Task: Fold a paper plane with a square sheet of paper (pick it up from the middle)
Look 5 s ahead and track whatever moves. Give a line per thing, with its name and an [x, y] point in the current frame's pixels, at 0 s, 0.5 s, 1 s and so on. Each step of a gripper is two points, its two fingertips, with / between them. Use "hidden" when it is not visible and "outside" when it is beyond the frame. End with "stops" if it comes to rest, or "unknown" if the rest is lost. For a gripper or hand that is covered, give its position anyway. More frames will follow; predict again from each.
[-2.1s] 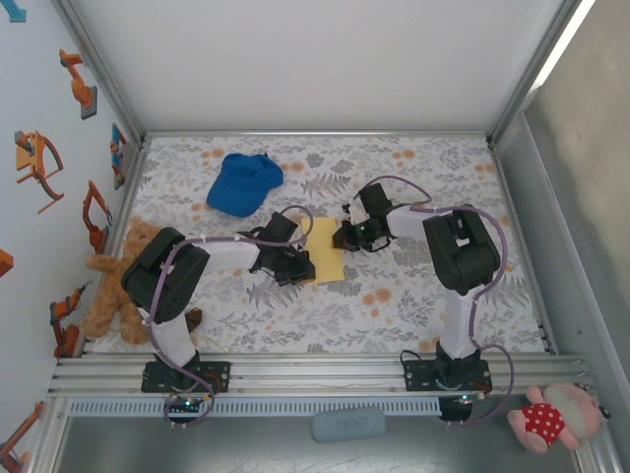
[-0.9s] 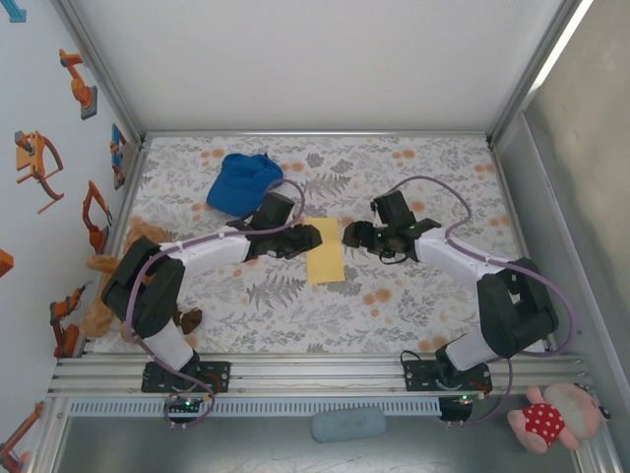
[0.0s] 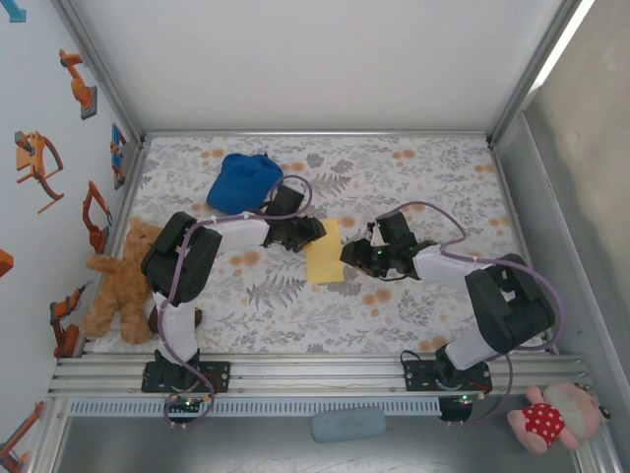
robot's right gripper: [341, 258]/[352, 265] [339, 266]/[346, 271] [340, 272]/[346, 276] [336, 271]/[340, 274] [337, 272]/[338, 272] [340, 276]/[341, 276] [341, 276]/[342, 277] [334, 271]/[334, 271] [321, 265]/[321, 265] stops

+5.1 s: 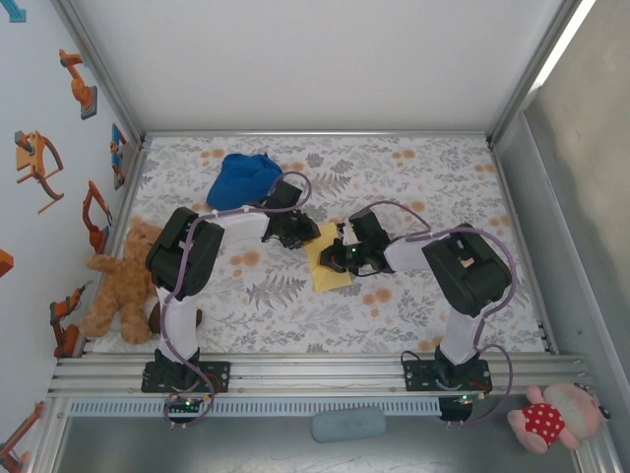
robot's left gripper: [313, 240]/[319, 237] [313, 240]/[319, 237] [313, 241]/[319, 238] [313, 240]/[319, 238] [313, 241]/[319, 238] [313, 241]/[319, 238] [311, 238]/[317, 234] [294, 228]/[300, 224] [313, 248]/[314, 248] [314, 256]/[315, 256] [311, 259]/[312, 259]

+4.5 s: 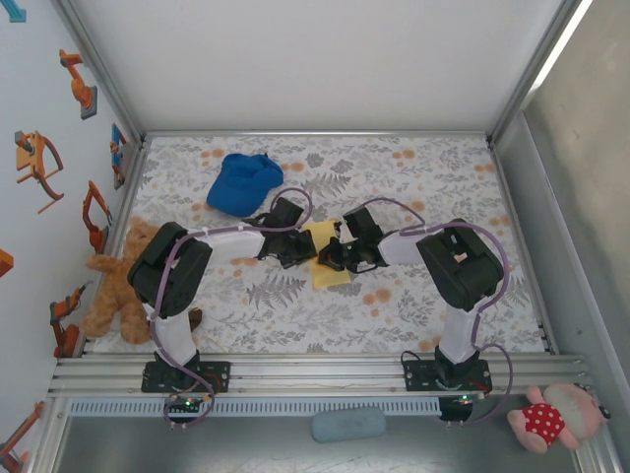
robot's left gripper: [314, 256]/[315, 256] [311, 259]/[312, 259] [311, 259]/[312, 259] [318, 257]/[319, 257] [324, 262]/[324, 261] [321, 272]/[321, 272] [325, 273]/[325, 273] [323, 276]/[324, 276] [321, 276]/[322, 276] [313, 284]/[314, 284] [313, 271]/[313, 271]

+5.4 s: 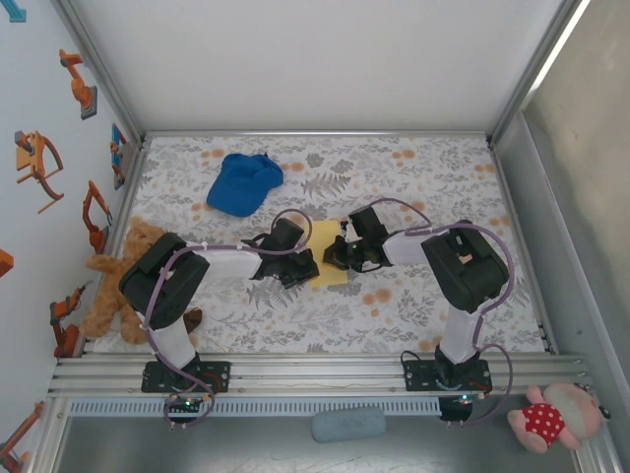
yellow paper: [326, 253] [326, 254] [326, 254] [326, 254] [326, 255] [326, 255] [326, 255] [326, 254] [323, 237] [318, 211] [313, 202]
robot's left gripper: [317, 276]/[318, 276] [317, 276]/[317, 276] [317, 276]/[317, 276] [316, 277]/[317, 277] [316, 277]/[317, 277] [319, 264]/[323, 262] [309, 263]/[315, 260] [308, 265]/[314, 262] [301, 265]/[308, 261] [274, 237]/[291, 224] [292, 225]/[302, 214]
robot's right gripper: [324, 261]/[324, 261] [327, 249]/[327, 249] [321, 264]/[322, 264] [323, 267]/[323, 267] [345, 246]/[345, 246] [350, 243]/[353, 245] [333, 253]/[341, 258] [328, 256]/[333, 260] [324, 256]/[324, 256] [321, 219]/[321, 219] [313, 202]/[313, 202]

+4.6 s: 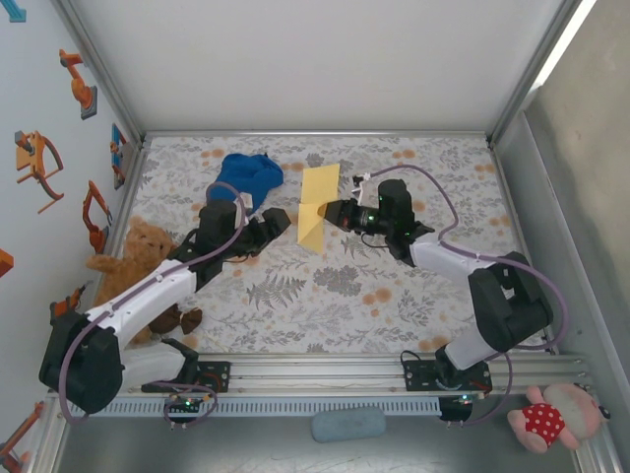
yellow paper: [317, 206] [312, 202] [301, 200] [279, 204] [258, 207] [261, 217] [270, 229] [279, 241] [280, 243] [294, 251] [312, 256]
robot's left gripper: [274, 234]/[291, 221] [294, 223]/[303, 214] [298, 218]/[302, 214] [294, 221]/[294, 221] [262, 216]/[264, 216] [255, 230]/[257, 231] [284, 250]/[298, 251] [248, 238]/[276, 227] [223, 248]/[250, 231] [232, 251]/[257, 234] [256, 265]/[280, 248]
robot's right gripper: [319, 211]/[319, 211] [313, 202]/[313, 202] [312, 205]/[312, 205] [325, 206]/[330, 211] [362, 206]/[373, 210] [383, 207]/[396, 211] [390, 209]/[401, 214] [334, 237]/[342, 239] [281, 248]/[287, 248] [289, 257]/[294, 257] [315, 253]/[320, 253]

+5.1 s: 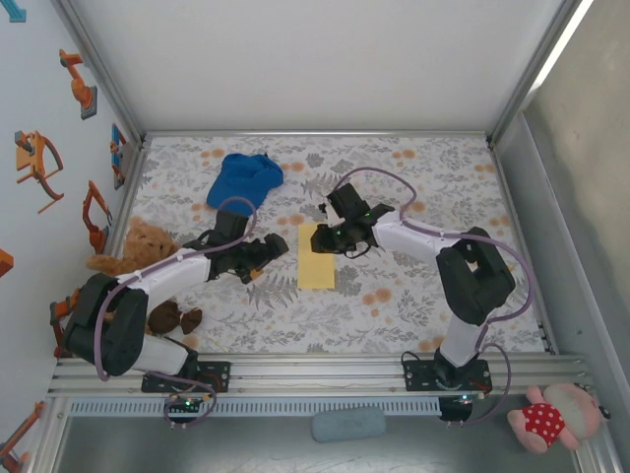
yellow paper: [316, 256] [316, 257] [317, 257] [317, 257] [318, 257] [319, 256] [319, 256] [319, 256] [319, 261] [320, 268] [320, 273]
robot's left gripper: [263, 268]/[285, 252] [284, 279]/[297, 270] [295, 279]/[303, 273] [305, 269]/[312, 264] [305, 264]/[308, 262] [306, 263]/[307, 263] [308, 261]/[308, 260] [308, 261]/[308, 260] [307, 260]/[307, 259] [287, 248]/[293, 242] [304, 244]/[308, 241]
robot's right gripper: [314, 248]/[318, 248] [321, 260]/[325, 261] [322, 261]/[326, 262] [322, 261]/[326, 262] [322, 261]/[326, 261] [321, 244]/[335, 242] [306, 279]/[319, 270] [309, 276]/[321, 267] [314, 268]/[314, 268] [307, 274]/[307, 274] [303, 284]/[304, 284]

